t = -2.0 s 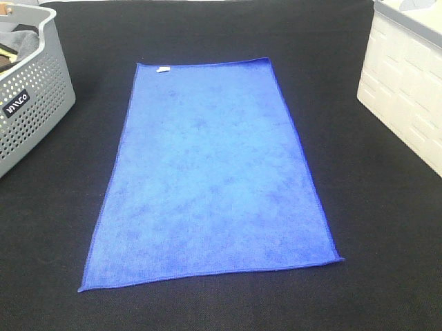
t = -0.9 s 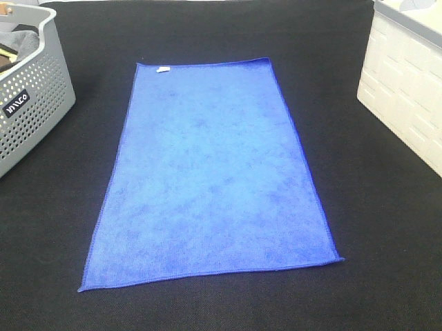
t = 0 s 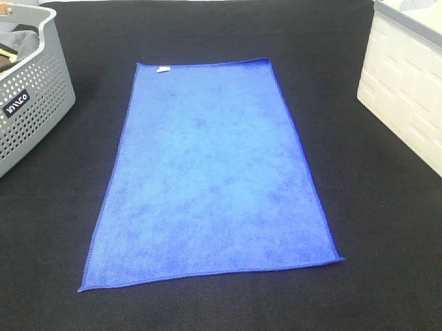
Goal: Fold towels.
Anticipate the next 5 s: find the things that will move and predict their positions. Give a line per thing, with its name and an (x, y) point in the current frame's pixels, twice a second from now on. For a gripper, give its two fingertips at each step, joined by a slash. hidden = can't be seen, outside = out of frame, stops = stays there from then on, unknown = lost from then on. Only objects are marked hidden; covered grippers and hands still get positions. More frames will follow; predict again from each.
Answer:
left gripper: outside outside outside outside outside outside (21, 205)/(0, 234) (73, 225)/(28, 250) (104, 226)/(68, 251) (141, 221)/(107, 242) (134, 232)/(116, 242)
right gripper: outside outside outside outside outside outside (403, 224)/(441, 241) (342, 221)/(398, 237) (318, 222)/(365, 237) (293, 217)/(329, 229) (294, 222)/(312, 228)

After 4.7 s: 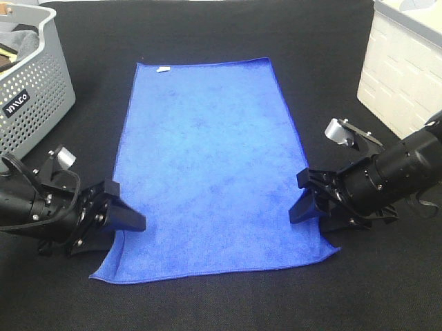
blue towel: (211, 177) (207, 177) (205, 195) (204, 222) (204, 194) (203, 172) (202, 152) (201, 138) stops
left gripper: (145, 223)/(116, 241) (128, 236)/(117, 243) (100, 268)/(95, 272) (67, 311)/(62, 316) (66, 254)/(61, 259) (87, 189)/(83, 194) (111, 124)/(107, 128) (129, 84)/(126, 88) (141, 91)/(125, 97) (147, 101)/(106, 110) (134, 137)/(95, 147)
right gripper: (290, 217)/(320, 227) (296, 225)/(308, 229) (321, 255)/(326, 258) (354, 297)/(360, 301) (348, 240)/(354, 244) (324, 182)/(329, 186) (296, 124)/(300, 129) (277, 88)/(282, 92) (272, 93)/(287, 97) (269, 108)/(305, 113) (280, 137)/(318, 148)

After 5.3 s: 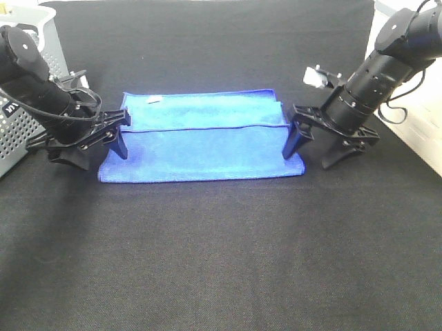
blue towel: (202, 137) (202, 137) (202, 140) (197, 171) (196, 170) (195, 160) (194, 155) (194, 157) (194, 157) (194, 157) (174, 153)
left gripper: (126, 158)/(88, 169) (136, 157)/(99, 167) (129, 174)/(116, 175) (98, 210)/(91, 209) (96, 193)/(90, 192) (102, 162)/(95, 161) (109, 146)/(98, 146) (115, 145)/(84, 151) (122, 148)/(80, 158) (124, 158)/(96, 164) (101, 144)/(88, 143)
right gripper: (285, 157)/(324, 167) (273, 152)/(305, 161) (280, 165)/(291, 164) (298, 195)/(305, 192) (297, 182)/(303, 179) (290, 158)/(297, 156) (283, 145)/(295, 145) (275, 150)/(305, 157) (272, 155)/(311, 167) stops

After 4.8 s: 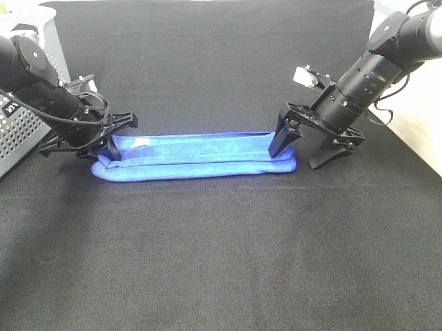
blue towel: (193, 157) (145, 147) (180, 150) (197, 152) (199, 154) (201, 157) stops
left gripper: (119, 160)/(104, 160) (73, 121)/(65, 119) (165, 118)/(157, 119) (204, 120)/(192, 123) (179, 111)/(155, 118) (154, 103)/(117, 113) (139, 99)/(94, 112) (136, 100)/(90, 111) (115, 91)/(63, 98) (77, 73)/(18, 76) outside
right gripper: (272, 156)/(311, 168) (271, 155)/(312, 168) (276, 135)/(319, 148) (263, 127)/(306, 142) (218, 126)/(258, 148) (173, 125)/(209, 155) (161, 129)/(194, 162) (204, 123)/(236, 155) (256, 102)/(295, 126) (314, 68)/(369, 78) (376, 112)/(406, 126)

